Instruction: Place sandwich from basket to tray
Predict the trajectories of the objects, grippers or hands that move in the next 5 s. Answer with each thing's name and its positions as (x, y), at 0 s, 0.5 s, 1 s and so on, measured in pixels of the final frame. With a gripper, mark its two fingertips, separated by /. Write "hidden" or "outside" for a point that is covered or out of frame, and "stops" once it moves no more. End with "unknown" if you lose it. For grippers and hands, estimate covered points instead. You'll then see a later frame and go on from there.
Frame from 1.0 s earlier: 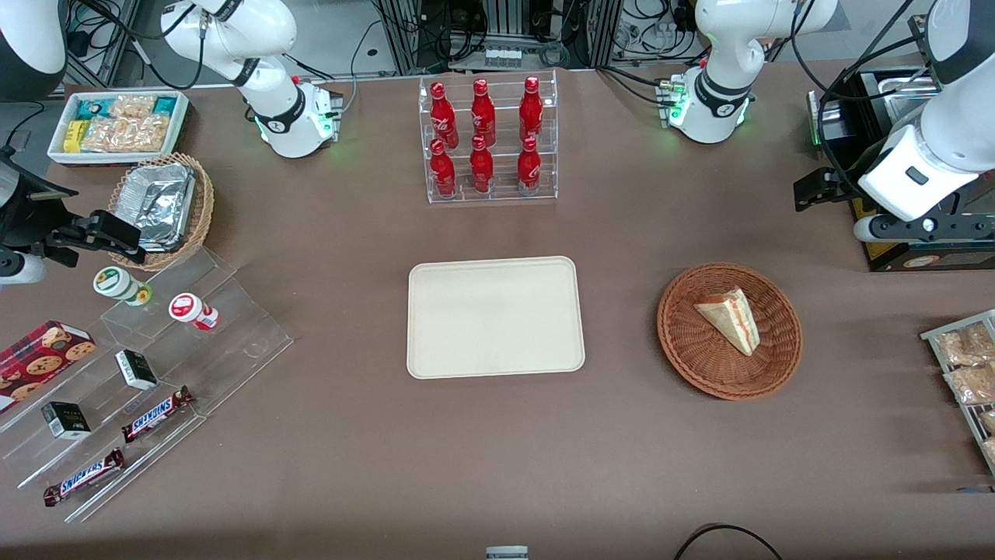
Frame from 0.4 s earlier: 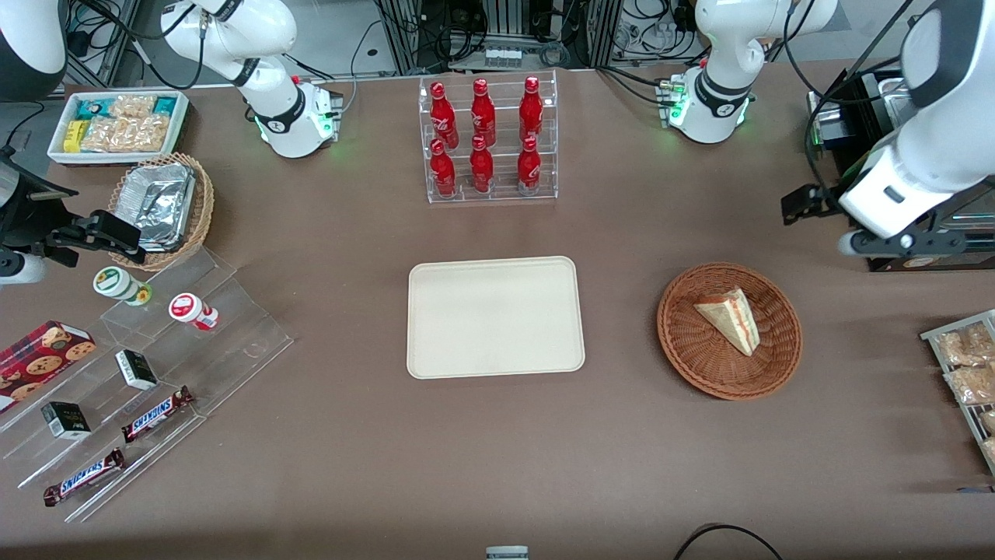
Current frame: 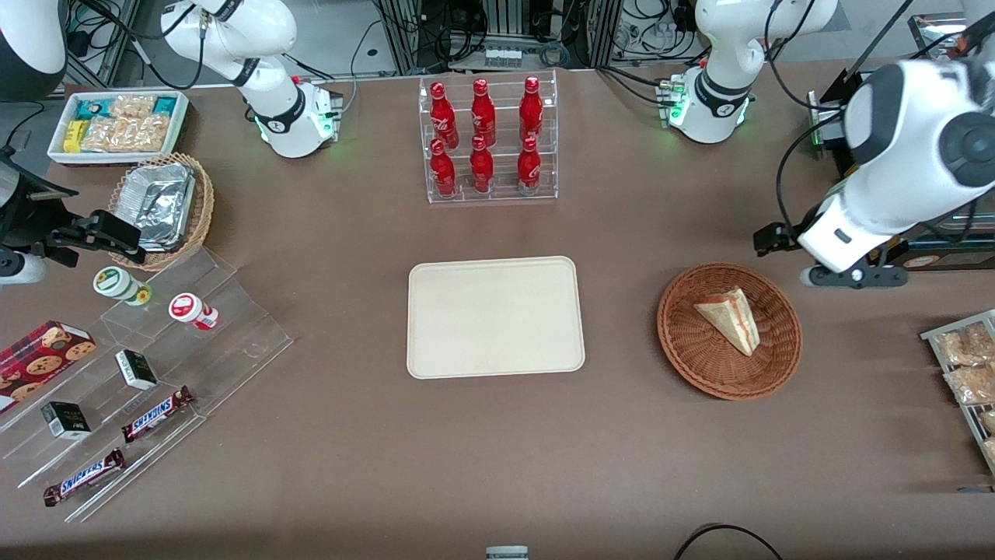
triangular sandwich: (729, 319) (729, 319) (729, 319) (729, 319) (729, 319) (729, 319) (728, 317) (711, 313) (656, 312) (583, 315) (529, 313)
gripper: (760, 252)/(814, 253) (738, 273)/(785, 273) (734, 297)/(775, 283) (731, 316)/(761, 288) (725, 320)/(752, 292) (719, 321)/(744, 295) (724, 311)/(734, 302) (714, 300)/(719, 295) (656, 297)/(663, 294) (578, 298)/(585, 296) (525, 297)/(531, 295)

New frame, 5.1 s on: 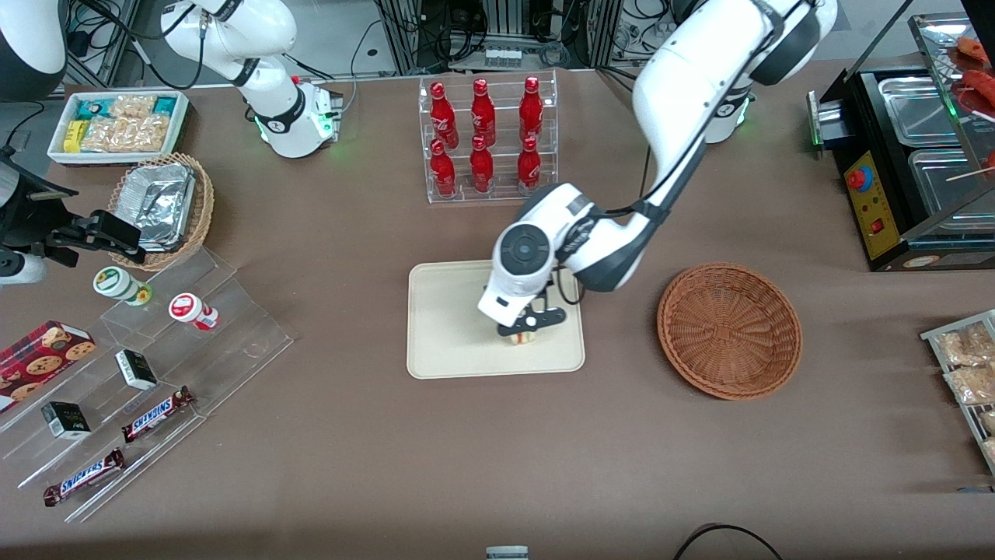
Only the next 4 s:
triangular sandwich: (518, 313) (498, 311) stops
gripper: (514, 295)/(520, 293) (489, 294)/(495, 292) (492, 298)/(498, 297) (489, 300)/(503, 297) (471, 302)/(512, 291) (471, 293)/(516, 282) (519, 303)/(567, 290) (599, 303)/(650, 295) (702, 275)/(757, 274)

